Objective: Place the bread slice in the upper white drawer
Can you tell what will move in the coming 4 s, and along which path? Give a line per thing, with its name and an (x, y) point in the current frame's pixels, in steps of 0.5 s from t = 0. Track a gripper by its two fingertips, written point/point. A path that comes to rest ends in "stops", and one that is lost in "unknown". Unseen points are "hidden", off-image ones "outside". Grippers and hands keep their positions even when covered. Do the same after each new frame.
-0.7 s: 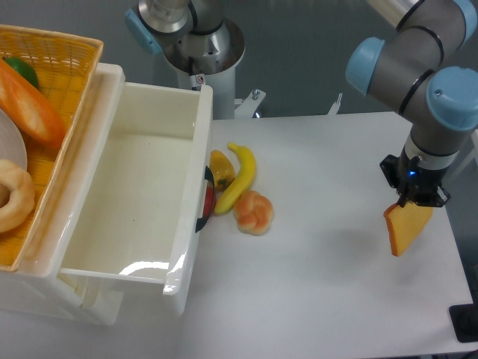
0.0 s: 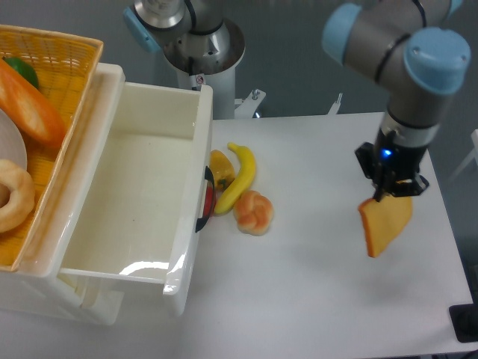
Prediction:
bread slice: (385, 222) (308, 200) (231, 178) (171, 169) (127, 170) (129, 194) (131, 218) stops
gripper: (386, 202)/(386, 202) (317, 170)/(317, 170) (221, 144)/(221, 144) (140, 135)/(140, 135) (125, 139)/(112, 129) (153, 146)/(115, 119) (306, 167)/(259, 150) (405, 194)/(361, 175) (405, 215)/(368, 193)

